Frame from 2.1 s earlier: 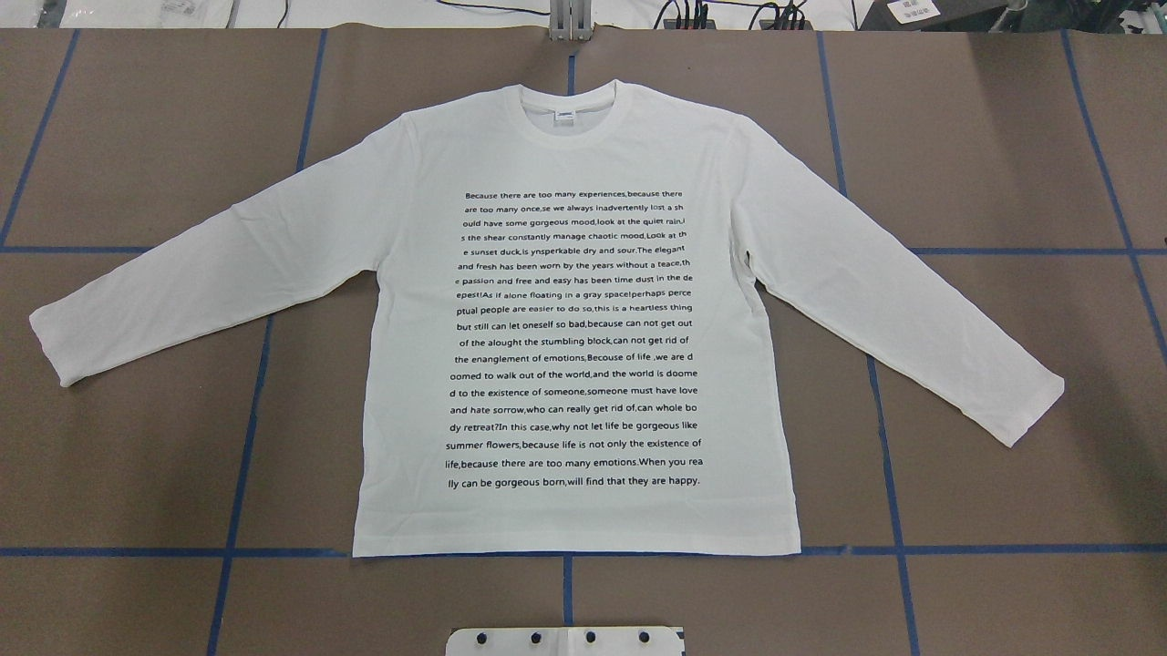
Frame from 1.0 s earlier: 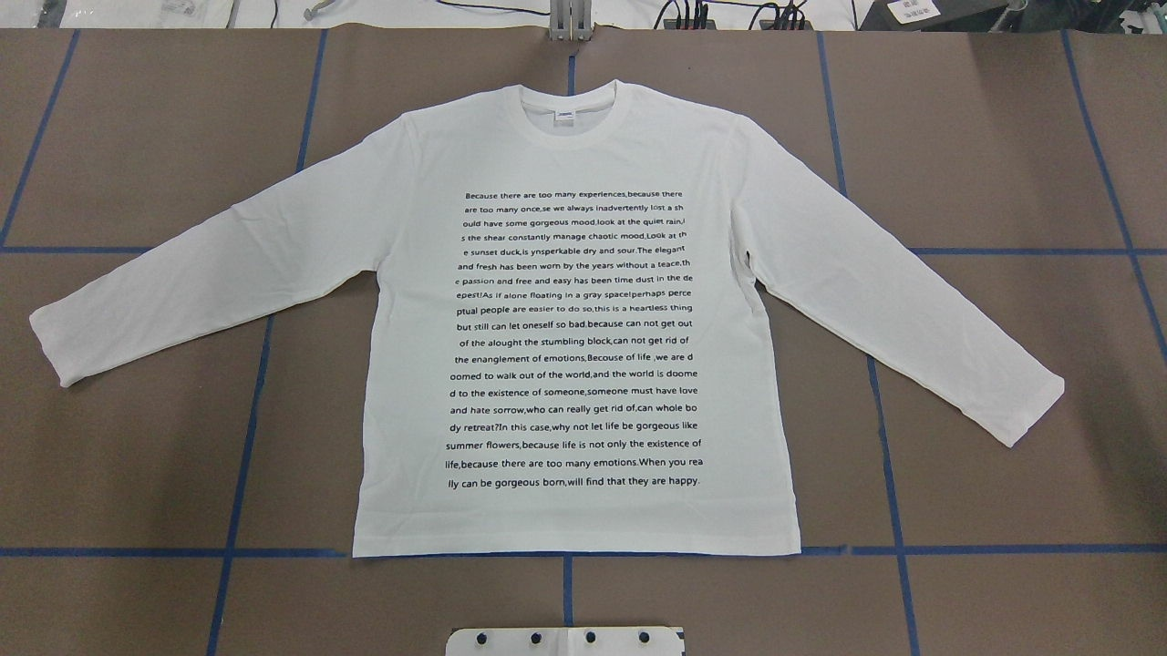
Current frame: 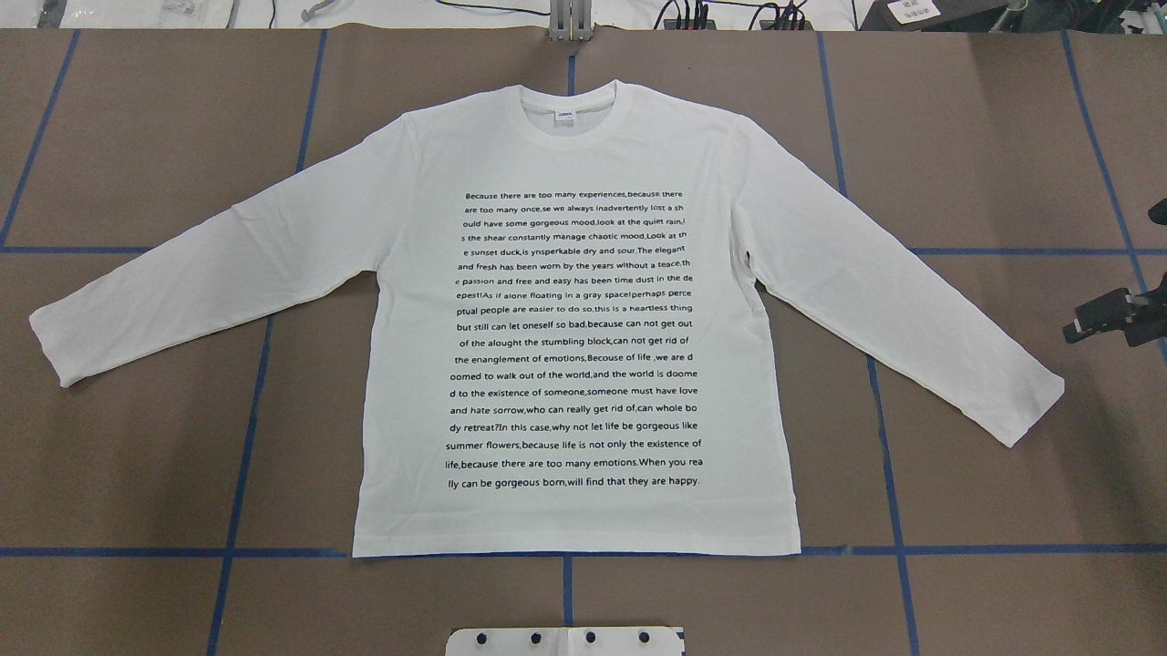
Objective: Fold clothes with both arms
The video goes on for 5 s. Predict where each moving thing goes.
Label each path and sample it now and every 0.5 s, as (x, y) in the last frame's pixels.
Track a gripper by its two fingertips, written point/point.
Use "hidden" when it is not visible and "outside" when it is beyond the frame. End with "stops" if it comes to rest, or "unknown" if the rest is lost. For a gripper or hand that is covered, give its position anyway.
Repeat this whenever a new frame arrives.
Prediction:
white long-sleeved shirt: (558, 317) (558, 317) (558, 317) (557, 317) (557, 317) (549, 316) (536, 316) (525, 319) stops
robot's left gripper: outside outside outside outside outside outside outside outside outside outside outside/(29, 290)
robot's right gripper: (1070, 336)/(1128, 339) (1040, 371)/(1097, 385) (1033, 378)/(1086, 393) (1032, 379)/(1064, 388) (1032, 368)/(1033, 368) (939, 284)/(941, 284) (657, 148)/(659, 149) (433, 142)/(434, 143) (380, 167)/(414, 192) (363, 145)/(426, 197) (451, 150)/(509, 204)

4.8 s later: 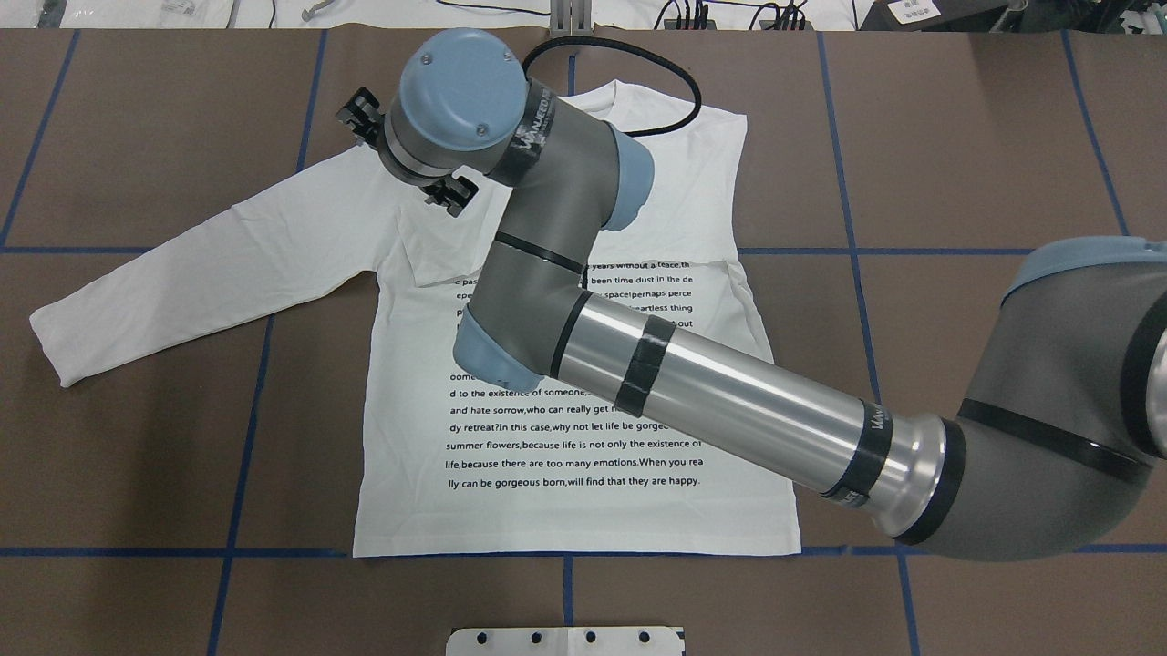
white long-sleeved shirt: (525, 319) (525, 319) (525, 319) (525, 319) (526, 319) (534, 319) (549, 321) (566, 325) stops
robot's left gripper: outside outside/(38, 300) (14, 313)/(56, 317) (32, 324)/(46, 326) (58, 319)/(60, 319) (104, 287)/(106, 287) (296, 184)/(298, 183) (570, 143)/(572, 142) (689, 167)/(693, 165) (684, 199)/(727, 174) (568, 241)/(618, 212)
robot's right gripper: (411, 143)/(471, 197) (465, 155)/(524, 209) (472, 158)/(530, 212) (473, 158)/(530, 212) (484, 158)/(542, 213) (568, 140)/(624, 197) (726, 126)/(783, 175) (829, 130)/(887, 174) (886, 150)/(945, 189) (885, 184)/(945, 220) (769, 325)/(826, 365)

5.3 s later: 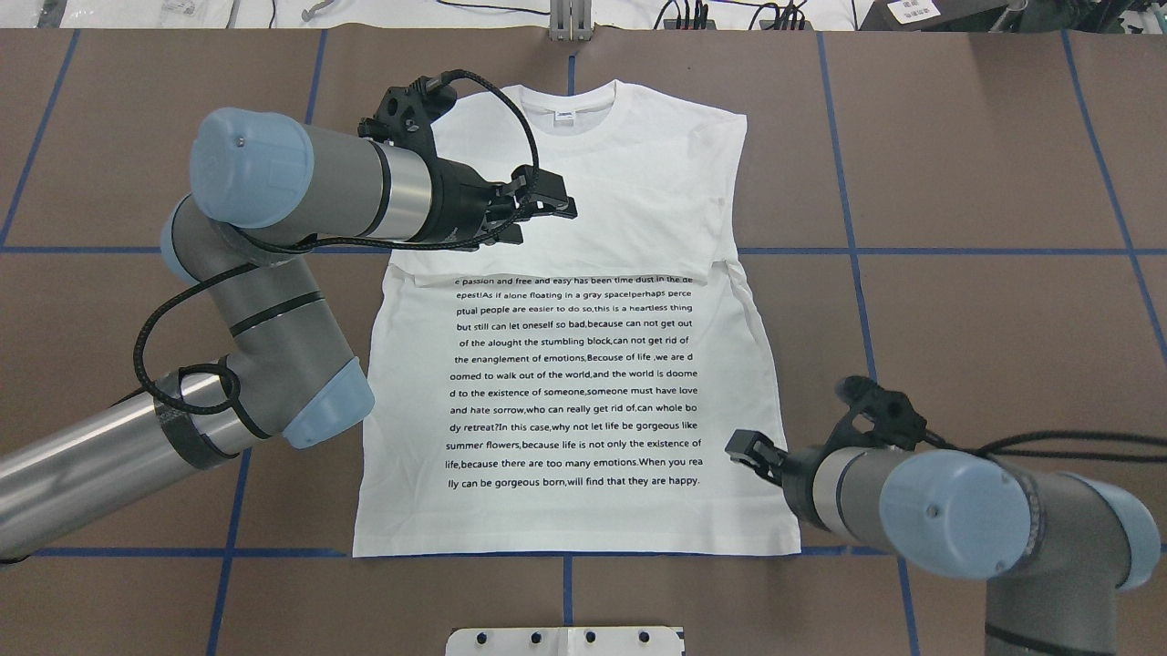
robot's left gripper: (523, 232)/(572, 208) (507, 229)/(556, 207) (505, 229)/(555, 206) (504, 229)/(555, 207) (495, 235)/(545, 213) (493, 236)/(542, 214) (489, 238)/(538, 216) (436, 309)/(485, 287) (374, 461)/(428, 441) (348, 532)/(398, 514) (346, 557)/(378, 545)
robot's right gripper: (738, 456)/(796, 496) (751, 530)/(802, 571) (761, 525)/(809, 565) (765, 520)/(812, 559) (763, 525)/(808, 561) (767, 527)/(805, 558) (784, 537)/(785, 539) stops

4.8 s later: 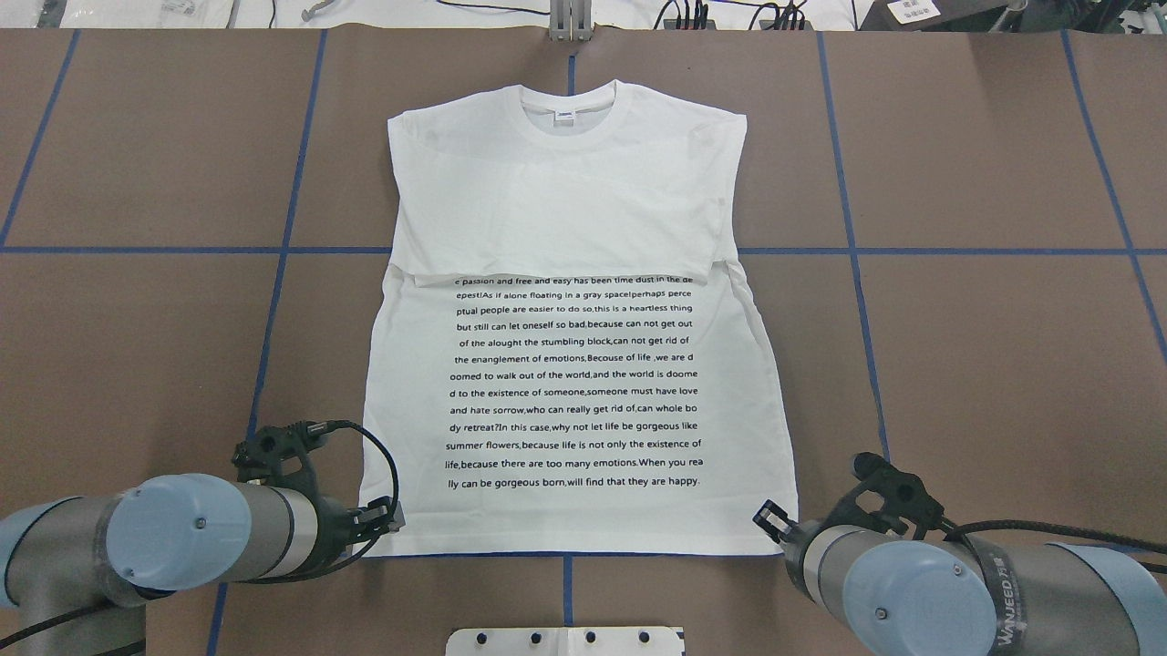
white long-sleeved shirt: (573, 328) (573, 328) (573, 344) (579, 391) (575, 354) (576, 293) (574, 268) (571, 250) (570, 243) stops
robot's left gripper: (342, 549)/(389, 532) (357, 558)/(368, 554) (369, 579)/(369, 579) (373, 634)/(373, 634) (407, 458)/(407, 458) (400, 254)/(400, 254) (396, 173)/(397, 173) (391, 162)/(391, 162) (388, 162)/(389, 162) (375, 163)/(389, 160) (358, 168)/(384, 163)
robot's right gripper: (787, 540)/(789, 542) (786, 541)/(788, 543) (781, 559)/(783, 561) (807, 616)/(809, 618) (785, 483)/(787, 484) (764, 306)/(767, 307) (759, 203)/(760, 204) (754, 171)/(755, 172) (745, 162)/(747, 162) (733, 154)/(739, 156) (724, 151)/(757, 168)

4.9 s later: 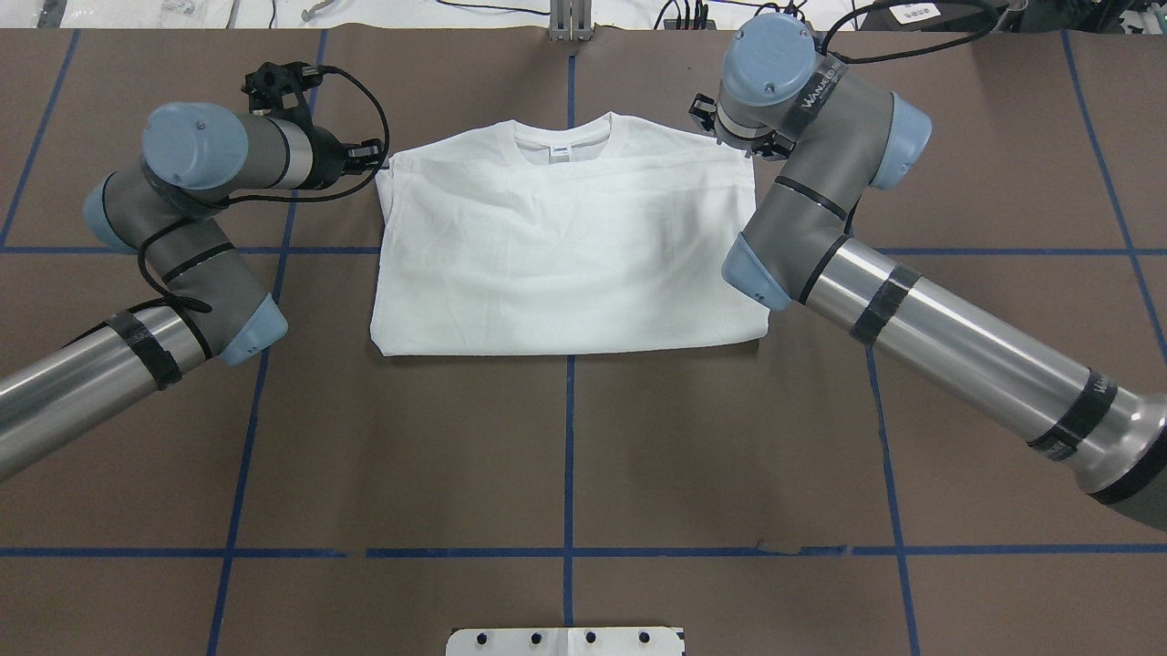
white long-sleeved shirt: (569, 241) (569, 241) (569, 241) (569, 241) (571, 242) (607, 272) (661, 340) (695, 418) (715, 461) stops
robot's left gripper: (360, 168)/(384, 163) (356, 169)/(382, 164) (356, 167)/(385, 162) (355, 167)/(384, 161) (354, 167)/(384, 161) (365, 164)/(394, 159) (382, 198)/(414, 189) (426, 289)/(463, 272) (456, 384)/(490, 359) (463, 448)/(497, 421) (463, 462)/(493, 438)
robot's right gripper: (723, 144)/(752, 158) (739, 216)/(777, 243) (747, 284)/(786, 320) (739, 309)/(774, 343) (748, 325)/(752, 329) (794, 363)/(796, 365) (809, 503)/(812, 506) (817, 636)/(820, 638) outside (771, 543)/(836, 600) (747, 491)/(811, 553)

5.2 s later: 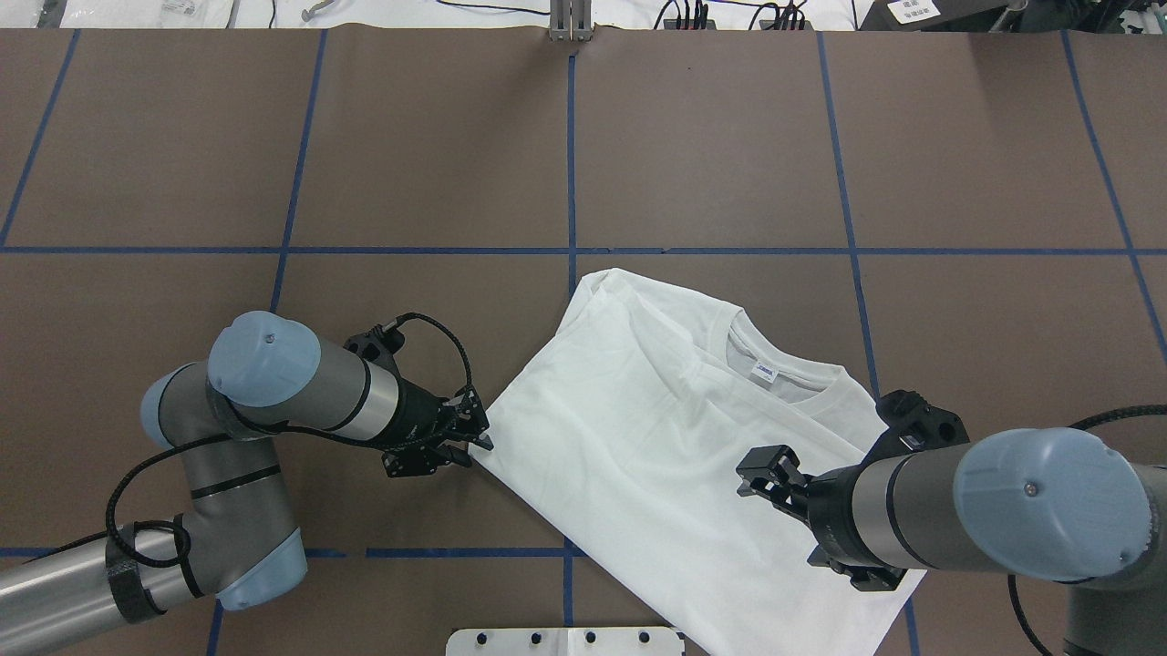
white long-sleeved shirt: (715, 463) (708, 460) (655, 440) (626, 402) (596, 364) (582, 346) stops
robot's left gripper: (468, 460)/(492, 441) (479, 438)/(480, 437) (441, 297)/(442, 296) (454, 170)/(456, 168) (446, 149)/(466, 136) (436, 157)/(461, 142) (431, 162)/(457, 146) (425, 168)/(451, 152) stops
robot's right gripper: (746, 490)/(810, 552) (746, 489)/(810, 551) (744, 490)/(808, 553) (730, 474)/(793, 537) (696, 441)/(753, 500) (695, 451)/(750, 503) (690, 475)/(746, 524) (682, 483)/(736, 528) (684, 486)/(736, 528) (685, 489)/(733, 526) (674, 492)/(718, 527)

